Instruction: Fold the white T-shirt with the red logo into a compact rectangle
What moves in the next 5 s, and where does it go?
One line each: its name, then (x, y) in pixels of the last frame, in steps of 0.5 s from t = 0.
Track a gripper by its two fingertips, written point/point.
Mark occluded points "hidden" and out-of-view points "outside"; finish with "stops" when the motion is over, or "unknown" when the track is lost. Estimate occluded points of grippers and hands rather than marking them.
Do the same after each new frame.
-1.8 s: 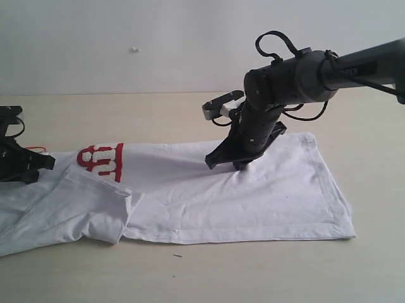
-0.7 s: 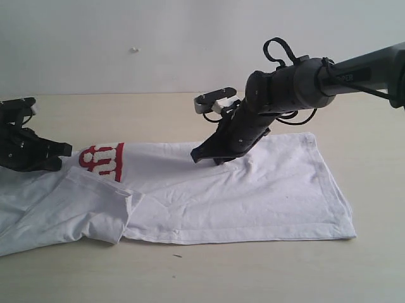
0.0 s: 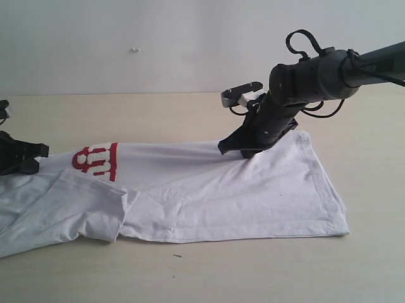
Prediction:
white T-shirt with red logo: (173, 192) (177, 191) (189, 189) (190, 188) (192, 187) stops
robot's left gripper: (38, 169)/(39, 169) (40, 162)/(40, 162) (54, 151)/(54, 151) (146, 192)/(151, 201) (152, 189)/(159, 197) (169, 190)/(175, 198) (160, 176)/(169, 185) (67, 143)/(76, 144) (9, 165)/(34, 162) (19, 175)/(43, 169) (38, 178)/(42, 177)
robot's right gripper: (246, 157)/(247, 156) (275, 150)/(275, 150) (297, 141)/(297, 141) (295, 128)/(295, 128) (296, 129)/(296, 129) (296, 129)/(296, 129) (296, 129)/(296, 129) (303, 117)/(303, 117) stops

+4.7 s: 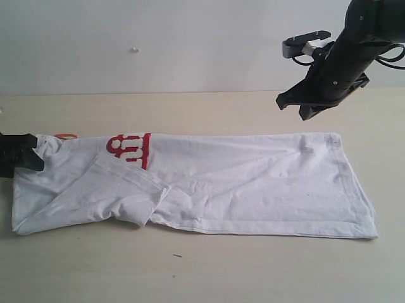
white T-shirt with red logo: (193, 186) (192, 184) (214, 174) (243, 184) (266, 192) (266, 192) (266, 192) (264, 193) (264, 191) (291, 183) (316, 180)
robot's left gripper: (27, 175)/(49, 168) (40, 160)/(44, 159) (123, 98)/(127, 98) (262, 113)/(270, 115) (230, 89)/(255, 93) (136, 99)/(157, 104) (122, 98)/(143, 103) stops
robot's right gripper: (302, 116)/(303, 116) (295, 104)/(298, 104) (300, 50)/(323, 49) (310, 42)/(334, 43) (304, 74)/(328, 76) (302, 166)/(328, 170) (288, 167)/(312, 171) (285, 170)/(298, 172) (290, 165)/(292, 165) (340, 106)/(343, 105) (373, 80)/(385, 74)

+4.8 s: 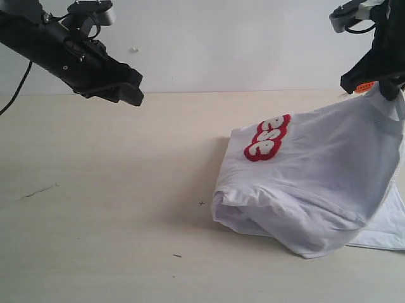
white T-shirt with red logo: (318, 178) (314, 184) (312, 187) (312, 187) (312, 187) (311, 187) (310, 187) (283, 190) (250, 193) (223, 196) (223, 196)
robot's left gripper: (122, 97)/(143, 102) (131, 105)/(151, 111) (144, 118)/(162, 127) (232, 173)/(232, 174) (224, 219)/(224, 220) (155, 137)/(155, 137) (135, 132)/(135, 132) (136, 131)/(136, 131) (136, 129)/(136, 129) (126, 139)/(126, 139) (149, 176)/(150, 176)
robot's right gripper: (387, 96)/(390, 94) (381, 91)/(402, 79) (329, 152)/(329, 152) (322, 194)/(322, 194) (290, 166)/(291, 166) (254, 202)/(254, 202) (249, 227)/(249, 227) (257, 156)/(257, 156) (222, 180)/(222, 180) (159, 182)/(159, 182) (239, 134)/(239, 134)

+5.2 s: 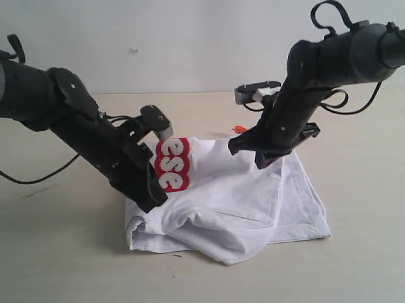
white T-shirt with red logo: (223, 196) (207, 196) (197, 196) (200, 196) (203, 194) (203, 194) (203, 194) (202, 194) (201, 194) (202, 189) (236, 184)
robot's left gripper: (166, 201)/(166, 201) (133, 206)/(133, 206) (140, 156)/(140, 156) stops
robot's right gripper: (258, 167)/(258, 167) (249, 177)/(255, 176) (245, 176)/(269, 175) (257, 176)/(282, 173) (250, 170)/(274, 168) (249, 174)/(274, 172) (251, 177)/(275, 176) (246, 179)/(270, 178) (256, 178)/(259, 178) (258, 137)/(260, 137) (304, 121)/(307, 120)

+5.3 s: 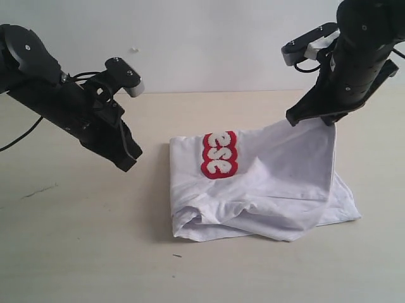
white T-shirt with red logo: (258, 182) (258, 183) (258, 182) (257, 180) (256, 179) (255, 177) (255, 177) (256, 174) (260, 163) stops
robot's left gripper: (140, 155)/(140, 156) (140, 155)/(140, 156) (140, 159)/(140, 159) (140, 157)/(140, 157) (140, 156)/(140, 157) (140, 157)/(140, 157) (140, 157)/(140, 157) (140, 155)/(140, 156) (139, 165)/(139, 165) stops
robot's right gripper: (326, 121)/(329, 119) (331, 128)/(350, 119) (304, 148)/(307, 146) (275, 135)/(276, 134) (301, 147)/(302, 147) (287, 141)/(306, 135) (299, 137)/(319, 132) (300, 129)/(301, 129) (284, 86)/(286, 85) (281, 94)/(294, 87) (302, 95)/(304, 95)

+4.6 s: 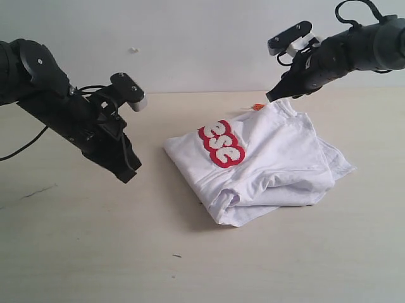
white T-shirt with red logo: (259, 162) (257, 164) (255, 167) (241, 176) (203, 183) (172, 181) (172, 181) (171, 182) (167, 182) stops
robot's left gripper: (139, 167)/(139, 167) (139, 169)/(139, 169) (135, 138)/(135, 138) (133, 126)/(133, 127) (128, 118)/(128, 118) (87, 99)/(88, 99) (140, 169)/(140, 169) (127, 199)/(127, 199) (121, 115)/(122, 115) outside outside
robot's right gripper: (285, 88)/(298, 81) (303, 117)/(303, 117) (275, 134)/(275, 134) (252, 192)/(253, 192) (188, 207)/(189, 207) (157, 161)/(157, 161) (228, 142)/(228, 142) (232, 138)/(232, 138) (239, 85)/(240, 85) (319, 27)/(320, 27) outside

